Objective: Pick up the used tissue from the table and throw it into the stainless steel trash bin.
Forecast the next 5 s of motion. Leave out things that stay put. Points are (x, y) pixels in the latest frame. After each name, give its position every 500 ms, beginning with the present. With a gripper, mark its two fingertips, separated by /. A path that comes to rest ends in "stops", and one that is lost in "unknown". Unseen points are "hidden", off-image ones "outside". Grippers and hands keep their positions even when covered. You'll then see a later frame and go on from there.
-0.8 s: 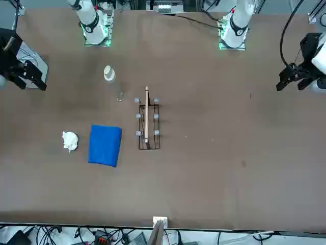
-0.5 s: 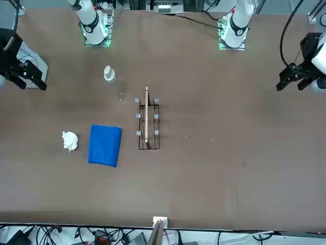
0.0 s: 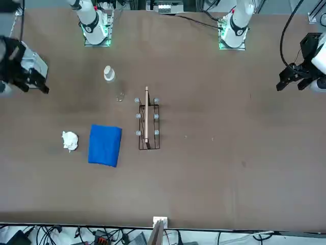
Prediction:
crumpled white tissue: (70, 141) (70, 141) (70, 141) (70, 141) (70, 141) (68, 140) (50, 128) (26, 88) (11, 59) (19, 65) (25, 73)
left gripper: (48, 93)/(27, 91) (60, 119)/(41, 118) (67, 127)/(53, 131) (75, 134)/(64, 144) (78, 136)/(69, 146) (74, 134)/(68, 145) (57, 122)/(49, 136) (34, 89)/(26, 91) (18, 63)/(11, 56) (23, 60)/(17, 55) (18, 61)/(13, 54)

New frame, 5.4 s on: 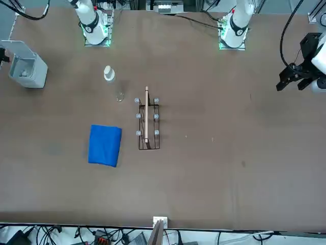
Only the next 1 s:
left gripper: (9, 61)/(5, 51) outside (11, 82)/(0, 80)

